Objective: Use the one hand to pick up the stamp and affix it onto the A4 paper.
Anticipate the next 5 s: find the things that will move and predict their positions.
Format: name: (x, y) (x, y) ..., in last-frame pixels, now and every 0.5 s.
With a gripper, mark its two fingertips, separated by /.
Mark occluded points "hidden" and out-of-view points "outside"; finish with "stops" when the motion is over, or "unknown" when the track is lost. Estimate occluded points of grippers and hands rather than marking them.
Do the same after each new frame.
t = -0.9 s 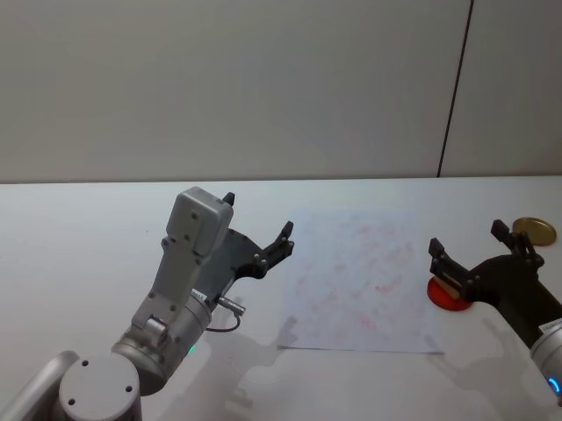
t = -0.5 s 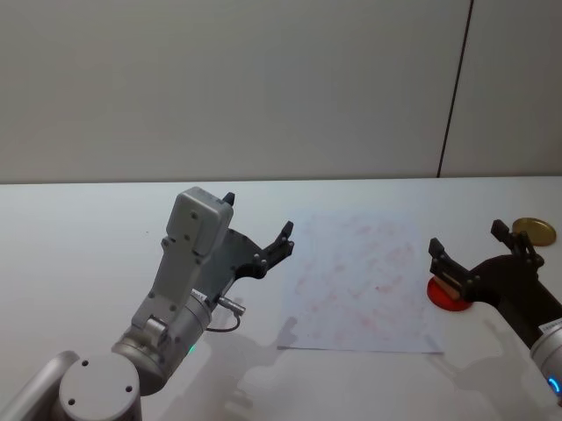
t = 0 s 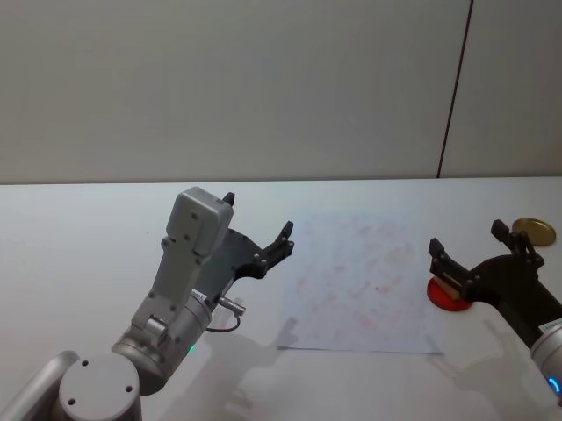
wooden block stamp: (450, 281) (450, 281) (450, 281) (450, 281) (450, 281) (450, 281) (446, 280) (425, 275) (404, 270) (372, 281) (339, 301)
right gripper: (434, 240)/(497, 222) (443, 246)/(506, 227) (446, 264)/(503, 244) (445, 280)/(499, 259) (439, 290)/(490, 270) (435, 294)/(479, 276) (436, 291)/(464, 277) (418, 285)/(442, 273) (401, 279)/(420, 269) (370, 289)/(387, 280) (338, 309)/(353, 298)

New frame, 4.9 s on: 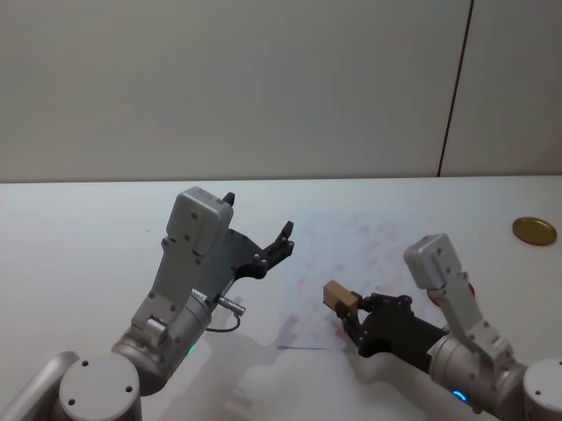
wooden block stamp: (341, 299) (334, 308) (329, 313) (336, 298) (368, 257) (407, 250) (447, 254) (457, 262) (459, 268) (457, 273) (456, 275)
right gripper: (339, 307)/(355, 296) (332, 316)/(348, 305) (328, 321)/(343, 310) (335, 306)/(350, 296) (367, 265)/(384, 257) (405, 258)/(423, 251) (444, 261)/(463, 255) (455, 268)/(473, 262) (456, 275)/(474, 268) (454, 280)/(472, 273) (450, 283)/(475, 270)

